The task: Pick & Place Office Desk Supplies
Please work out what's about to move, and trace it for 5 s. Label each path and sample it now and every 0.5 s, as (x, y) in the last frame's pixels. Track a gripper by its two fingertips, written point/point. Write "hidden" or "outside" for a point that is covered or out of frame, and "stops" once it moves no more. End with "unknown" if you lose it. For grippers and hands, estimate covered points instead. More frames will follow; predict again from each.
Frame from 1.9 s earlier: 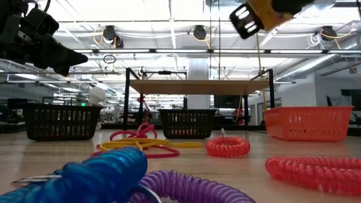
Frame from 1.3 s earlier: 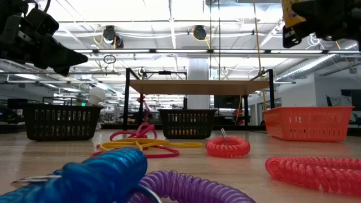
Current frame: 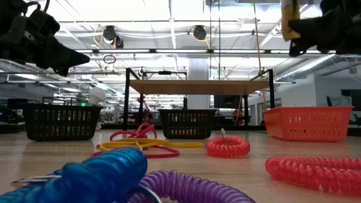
yellow crayon box: (290, 16) (283, 33) (288, 55) (293, 76) (298, 98) (300, 107) (303, 116) (305, 123) stops
robot's left gripper: (89, 59)/(88, 59) (93, 52)/(92, 51) (92, 51)/(92, 51) (92, 52)/(92, 52) (92, 52)/(92, 51) (92, 50)/(92, 50) (92, 50)/(92, 50) (89, 49)/(89, 49) (92, 53)/(92, 53) (91, 55)/(90, 54) (92, 56)/(92, 56)
robot's right gripper: (288, 46)/(283, 49) (283, 64)/(279, 66) (277, 33)/(273, 36) (287, 48)/(285, 51) (301, 107)/(299, 108) (300, 120)/(299, 120) (303, 122)/(301, 122) (262, 47)/(259, 52) (273, 3)/(272, 5) (275, 29)/(275, 29) (274, 43)/(274, 43)

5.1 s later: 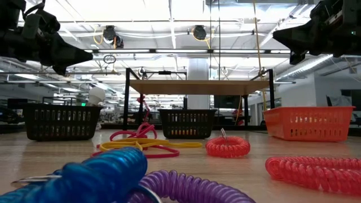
pink rubber band: (135, 134) (135, 134) (135, 134) (135, 134) (135, 134) (135, 133) (134, 133) (150, 103) (132, 33) (92, 16) (57, 35)
robot's left gripper: (92, 57)/(92, 56) (95, 56)/(95, 56) (119, 54)/(119, 53) (142, 97)/(144, 87) (148, 126)/(156, 119) (141, 136)/(147, 130) (146, 137)/(149, 133) (161, 93)/(161, 93) outside outside (71, 3)/(71, 2)
robot's right gripper: (274, 45)/(274, 45) (274, 46)/(274, 46) (274, 48)/(274, 48) (273, 51)/(273, 51) (273, 52)/(273, 52) (272, 56)/(272, 56) (272, 57)/(272, 57) (271, 58)/(271, 58) (270, 59)/(270, 59) (269, 59)/(269, 59) (270, 49)/(270, 49)

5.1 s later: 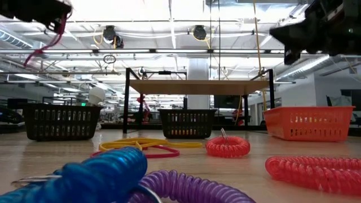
pink rubber band: (50, 38) (46, 59) (49, 71) (55, 80) (60, 89) (59, 115) (61, 124) (68, 122) (66, 126) (63, 129) (62, 131)
robot's left gripper: (71, 10)/(70, 10) (67, 31)/(67, 30) (65, 20)/(65, 20) (75, 29)/(75, 29) (74, 65)/(74, 65) (71, 95)/(71, 95) (77, 108)/(77, 108) (84, 107)/(81, 106) (90, 103)/(80, 99) (90, 71)/(75, 60) (83, 33)/(69, 25)
robot's right gripper: (271, 40)/(271, 40) (274, 28)/(274, 28) (267, 49)/(267, 49) (265, 52)/(265, 52) stops

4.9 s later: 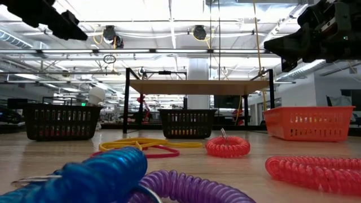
robot's left gripper: (87, 36)/(71, 26) (67, 27)/(66, 26) (67, 35)/(67, 35) (71, 43)/(70, 42) (68, 44)/(68, 44) (73, 50)/(73, 50) (76, 61)/(75, 60) (88, 59)/(87, 58) (90, 59)/(89, 58) stops
robot's right gripper: (265, 54)/(265, 54) (265, 54)/(265, 54) (264, 55)/(264, 55) (262, 60)/(262, 60) (261, 57)/(261, 57) (254, 42)/(254, 43) (237, 19)/(237, 20) (223, 43)/(223, 46) (210, 89)/(212, 92) (212, 91)/(216, 101) (214, 115)/(226, 125)

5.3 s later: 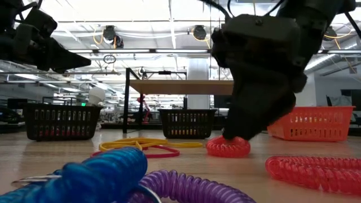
red coil keychain: (228, 146) (231, 145) (249, 4) hidden (301, 0) (303, 17) (282, 9) (247, 22) (203, 76) (183, 111) (184, 120)
robot's left gripper: (91, 62)/(90, 61) (91, 62)/(90, 61) (91, 60)/(90, 60) (92, 48)/(92, 48) (92, 41)/(92, 40) (93, 43)/(93, 42) (93, 45)/(93, 44) (93, 42)/(93, 41) stops
robot's right gripper: (218, 145)/(230, 151) (223, 166)/(230, 167) outside/(213, 3) outside outside (294, 20)/(294, 21) (284, 28)/(284, 29) (222, 16)/(222, 17) (182, 78)/(182, 78) (181, 120)/(181, 120) (178, 105)/(182, 106)

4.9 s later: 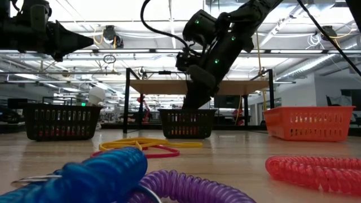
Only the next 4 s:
red coil keychain: (184, 117) (186, 131) stops
robot's left gripper: (93, 41)/(93, 40) (93, 47)/(93, 46) (87, 26)/(87, 26) (83, 17)/(83, 17) (81, 43)/(81, 43) (81, 49)/(81, 49) (83, 51)/(83, 50) (85, 39)/(85, 38) (85, 43)/(84, 42)
robot's right gripper: (179, 116)/(182, 117) (199, 6)/(199, 13) outside (281, 17)/(281, 17) (286, 31)/(286, 31) (283, 48)/(283, 48) (282, 53)/(282, 53) (279, 56)/(279, 56) (274, 39)/(274, 39)

